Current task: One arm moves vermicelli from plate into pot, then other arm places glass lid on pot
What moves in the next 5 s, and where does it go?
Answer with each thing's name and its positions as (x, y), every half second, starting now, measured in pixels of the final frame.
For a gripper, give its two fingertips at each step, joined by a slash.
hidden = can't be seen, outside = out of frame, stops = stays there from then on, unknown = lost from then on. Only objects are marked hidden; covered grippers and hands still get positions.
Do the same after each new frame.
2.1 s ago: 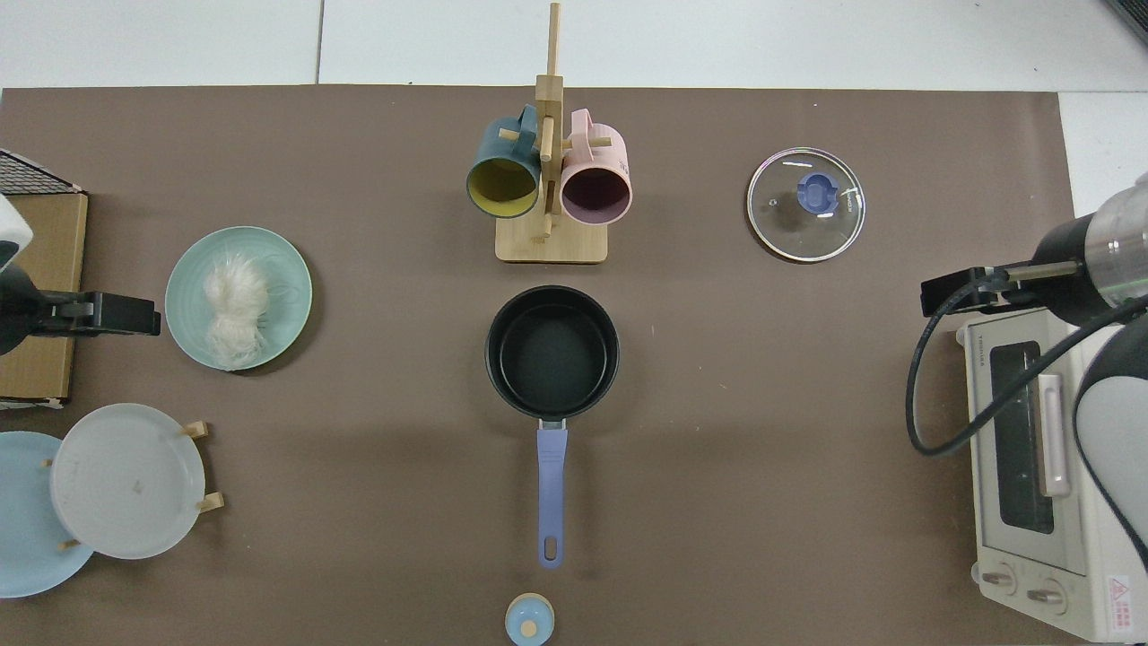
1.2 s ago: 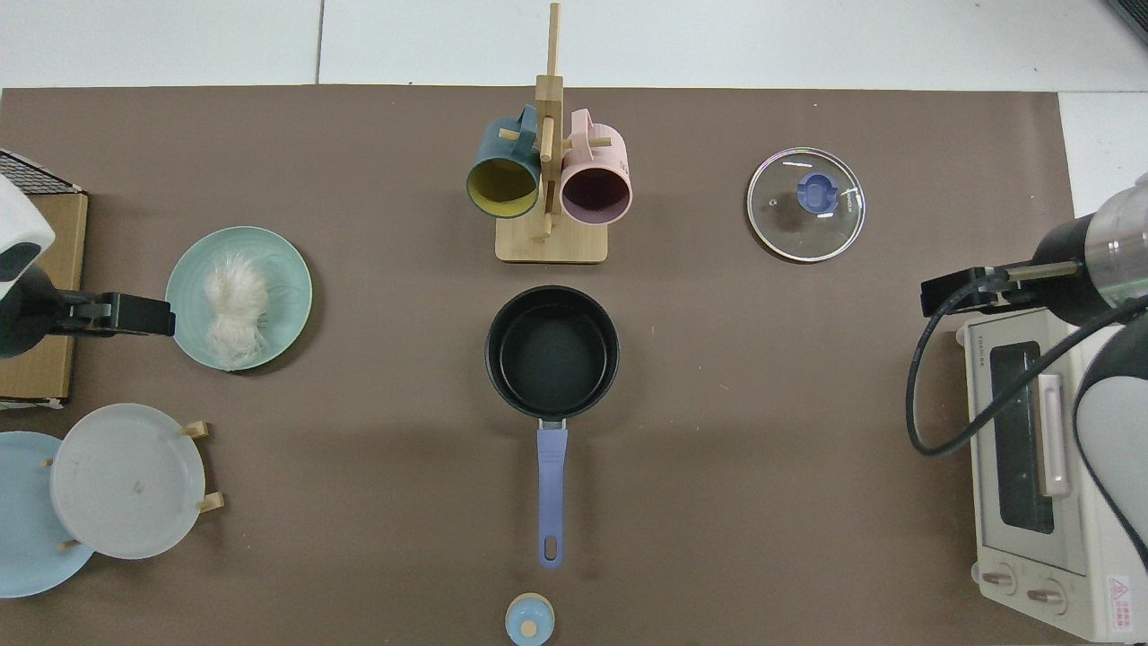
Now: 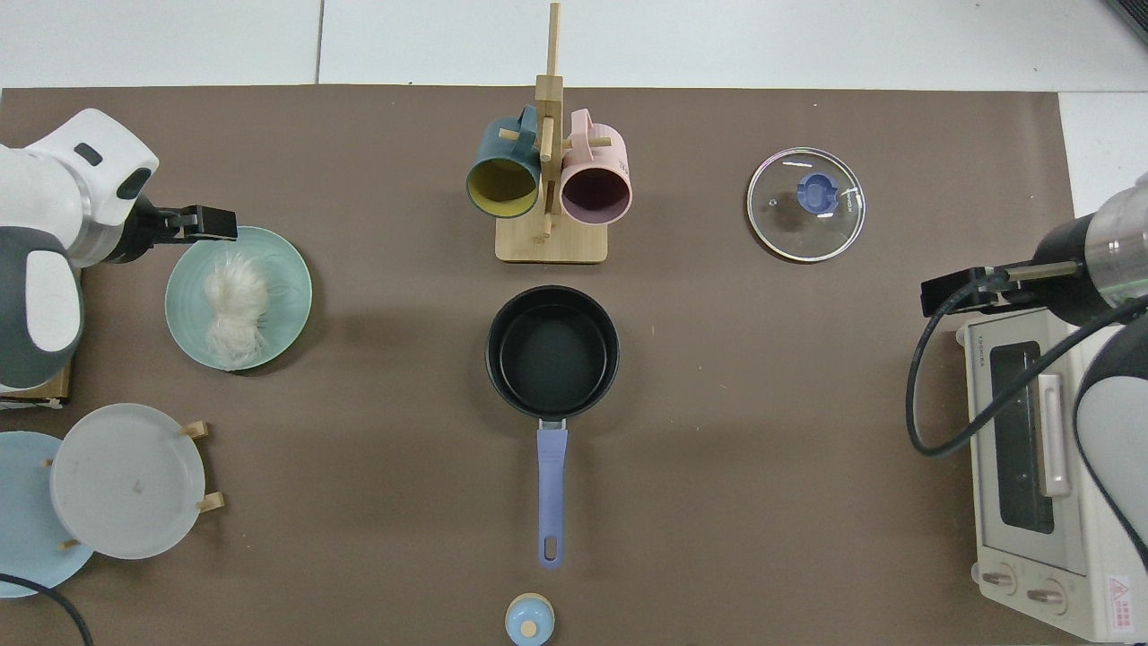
white vermicelli bundle: (235, 309) (235, 309) (235, 309) (235, 309) (233, 305) (271, 305) (411, 326) (530, 351) (554, 364) (554, 358) (558, 352)
robot's left gripper: (228, 231)/(149, 238) (269, 267)/(201, 269) (274, 288)/(209, 292) (268, 288)/(208, 293) (262, 291)/(233, 293) (257, 275)/(226, 278) (449, 283)/(418, 290) (545, 317)/(520, 322) (568, 335)/(545, 339) (571, 332)/(529, 340) (517, 289)/(448, 304)
robot's right gripper: (1031, 299)/(933, 306) (1031, 299)/(933, 306) (1053, 299)/(955, 303) (1061, 296)/(961, 300) (1060, 259)/(962, 262) (956, 176)/(875, 180) (884, 175)/(818, 180) (860, 181)/(798, 188) (856, 186)/(795, 193) (840, 189)/(800, 193) (848, 182)/(806, 187)

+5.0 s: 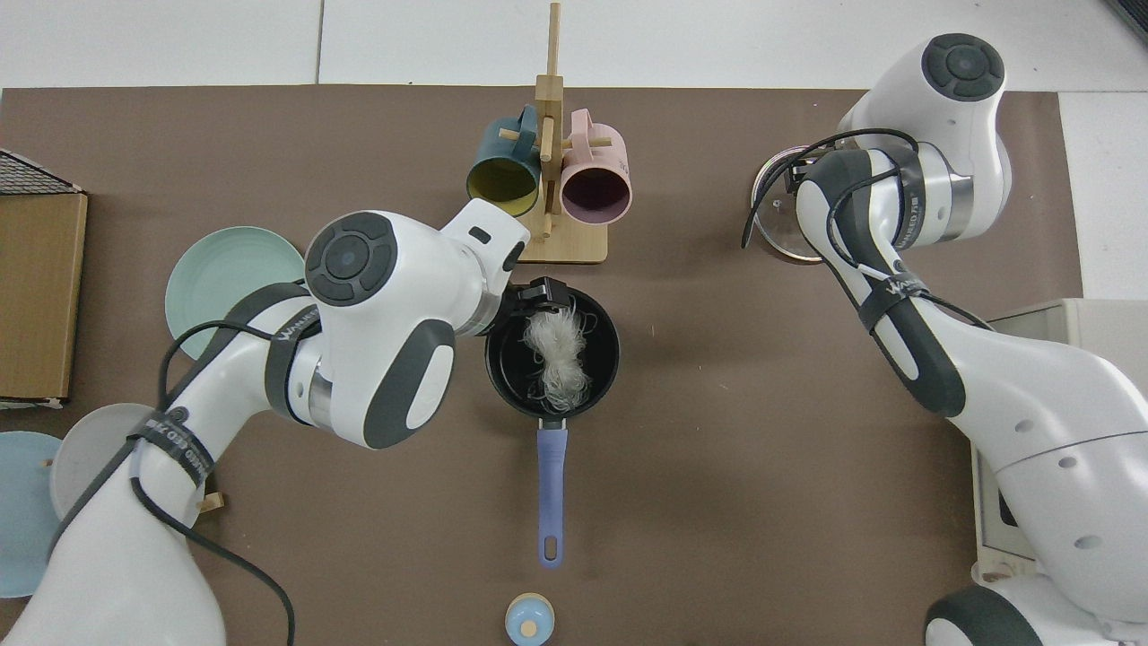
glass lid with blue knob: (805, 205) (826, 222) (832, 251) (659, 330) (560, 348) stops
robot's left gripper: (530, 295)/(463, 310) (395, 255)/(319, 270) (218, 283)/(126, 289) (176, 332)/(77, 334) (179, 335)/(82, 337) (178, 335)/(80, 337) (177, 335)/(79, 337) (177, 335)/(79, 337) (164, 334)/(67, 338) (151, 334)/(54, 340) (127, 341)/(30, 350)
robot's right gripper: (845, 184)/(804, 188) (865, 199)/(817, 206) (837, 276)/(785, 276) (687, 326)/(636, 321) (597, 348)/(550, 342) (581, 338)/(535, 333) (580, 342)/(535, 338) (579, 343)/(534, 339) (579, 343)/(534, 338) (588, 339)/(530, 333) (590, 332)/(518, 325)

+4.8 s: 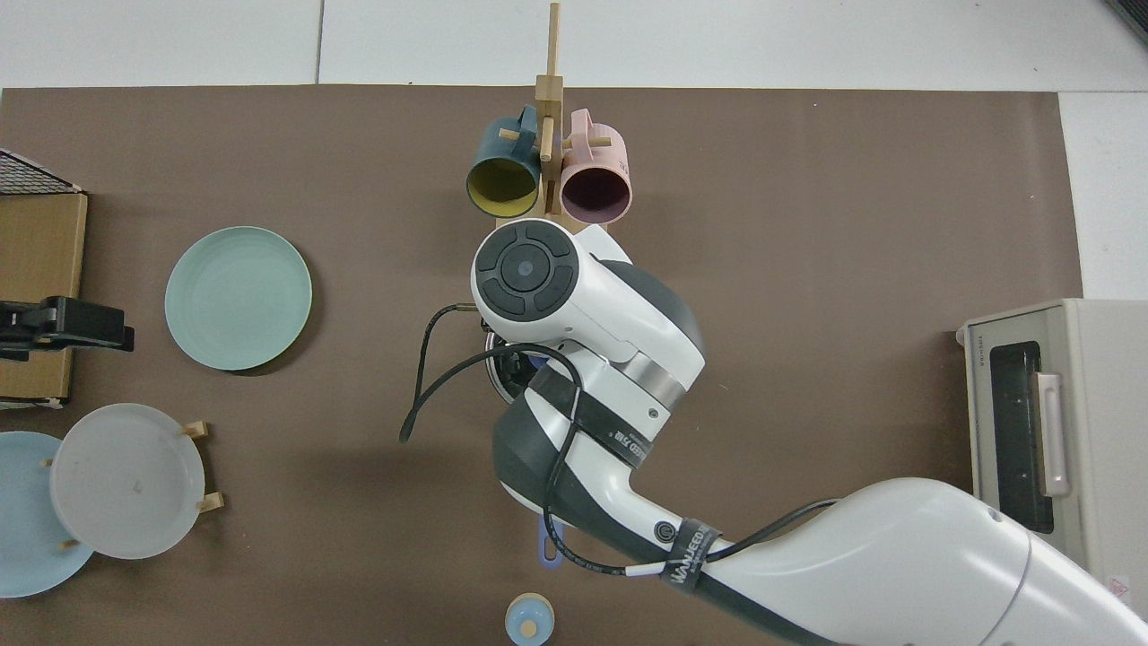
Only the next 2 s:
robot's left gripper: (125, 340)/(29, 350) (127, 341)/(29, 350) (115, 342)/(17, 352) (101, 343)/(3, 354) (101, 343)/(3, 354)
robot's right gripper: (593, 335)/(523, 328) (619, 332)/(537, 326) (837, 300)/(732, 302) (978, 299)/(875, 306) (980, 311)/(885, 313)

